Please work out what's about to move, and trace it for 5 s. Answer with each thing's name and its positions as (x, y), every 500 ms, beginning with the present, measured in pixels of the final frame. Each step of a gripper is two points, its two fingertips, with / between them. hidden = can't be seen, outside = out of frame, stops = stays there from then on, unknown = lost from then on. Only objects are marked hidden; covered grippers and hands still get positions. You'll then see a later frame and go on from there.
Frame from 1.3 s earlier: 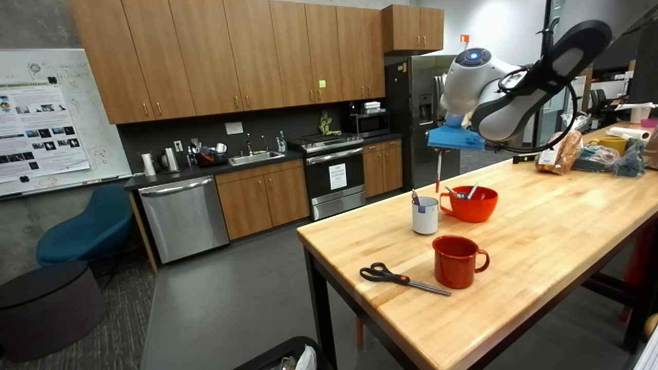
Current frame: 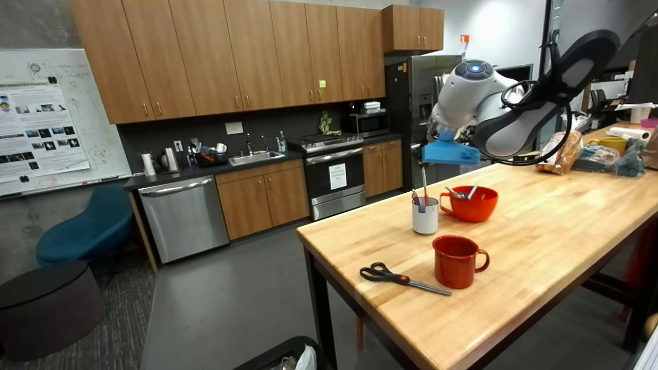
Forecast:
white pen with red cap: (425, 187) (424, 193) (422, 200) stops
gripper: (423, 167)/(420, 167) (428, 174)/(419, 173) (449, 175)/(425, 172) (462, 176)/(433, 176) (459, 172)/(429, 176) (460, 179)/(432, 186) (460, 178)/(433, 187) (465, 177)/(439, 187) (472, 177)/(445, 188) (475, 179)/(449, 190) (469, 184)/(458, 189)

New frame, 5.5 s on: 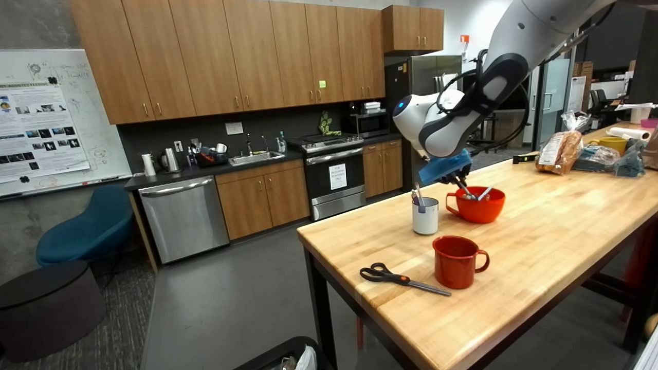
grey marker with green cap: (468, 193) (466, 184) (454, 170) (434, 171) (426, 172) (422, 173) (423, 185) (422, 197) (422, 210) stops
gripper: (465, 185)/(462, 186) (463, 174)/(460, 175) (454, 162)/(450, 163) (435, 160)/(432, 160) (423, 154)/(420, 154) (423, 158)/(419, 158) (428, 174)/(423, 174) (441, 168)/(421, 169) (463, 158)/(433, 162) (478, 165)/(448, 172) (493, 173)/(463, 183)

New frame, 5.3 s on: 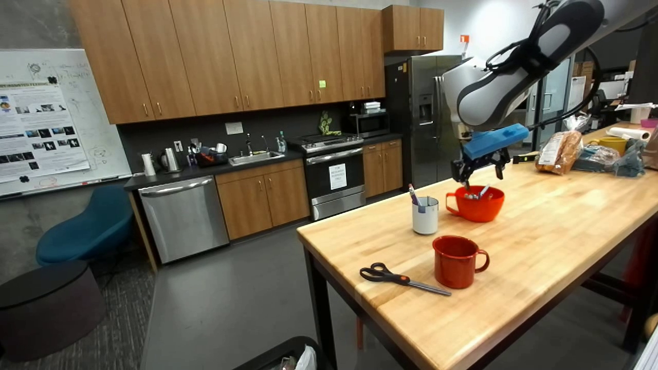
dark blue pen: (478, 198) (478, 198) (478, 198) (478, 200) (477, 200) (471, 195) (470, 181) (460, 172) (448, 170) (441, 180) (436, 190)
gripper: (498, 179)/(469, 191) (498, 185)/(470, 196) (497, 190)/(474, 199) (487, 195)/(481, 198) (483, 195)/(481, 196) (477, 181)/(474, 182) (476, 167)/(474, 167) (465, 161)/(463, 161) (453, 156)/(450, 156) (446, 161)/(443, 161) (442, 175)/(439, 175)

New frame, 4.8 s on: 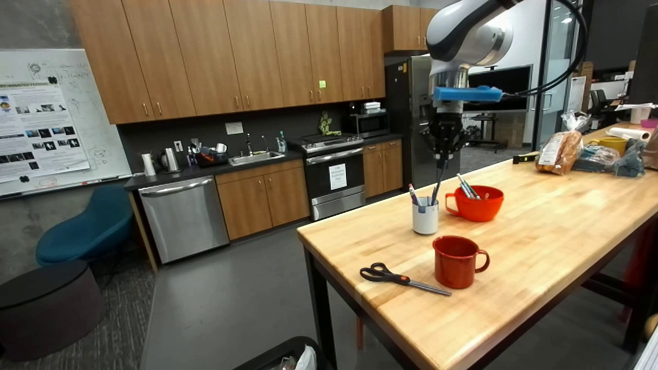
dark blue pen: (437, 186) (435, 196) (433, 205) stops
thin green pen: (472, 191) (472, 191) (472, 191) (472, 191) (472, 191) (472, 191) (472, 191) (470, 188) (467, 183) (460, 171) (443, 158)
white marker with blue cap: (469, 195) (469, 195) (469, 195) (469, 195) (469, 195) (469, 195) (469, 195) (463, 194) (455, 193) stops
gripper: (444, 170)/(441, 170) (442, 177)/(433, 177) (446, 164)/(421, 164) (460, 159)/(430, 162) (467, 162)/(439, 166) (473, 170)/(447, 174) (474, 176)/(456, 179) (467, 177)/(464, 178) (463, 169)/(461, 169) (461, 149)/(458, 150) (444, 137)/(441, 137)

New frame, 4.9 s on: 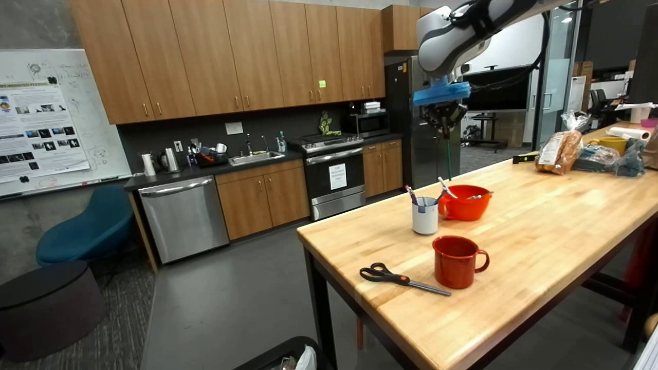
thin green pen: (448, 158) (434, 159) (429, 168) (427, 183) (427, 203) stops
gripper: (449, 139)/(447, 139) (435, 136)/(433, 136) (432, 145)/(429, 145) (427, 159)/(425, 159) (434, 160)/(421, 161) (456, 155)/(428, 160) (459, 173)/(430, 179) (452, 177)/(424, 181) (454, 176)/(428, 179) (452, 179)/(436, 181) (447, 179)/(446, 179)

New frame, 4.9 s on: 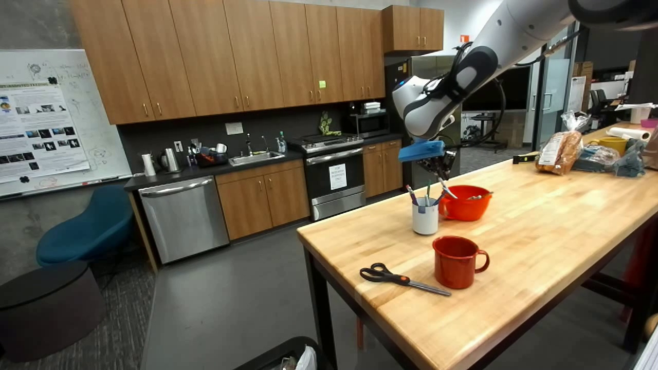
white marker with blue cap: (451, 193) (451, 193) (451, 193) (451, 193) (451, 192) (446, 183) (439, 171) (431, 159) (434, 170) (432, 178) (430, 187)
gripper: (448, 179)/(443, 180) (451, 179)/(443, 180) (456, 179)/(435, 181) (456, 180)/(437, 183) (449, 182)/(444, 183) (447, 169)/(443, 170) (439, 148)/(436, 148) (434, 145)/(430, 144) (438, 158)/(434, 158) (435, 164)/(431, 164) (436, 169)/(429, 169)

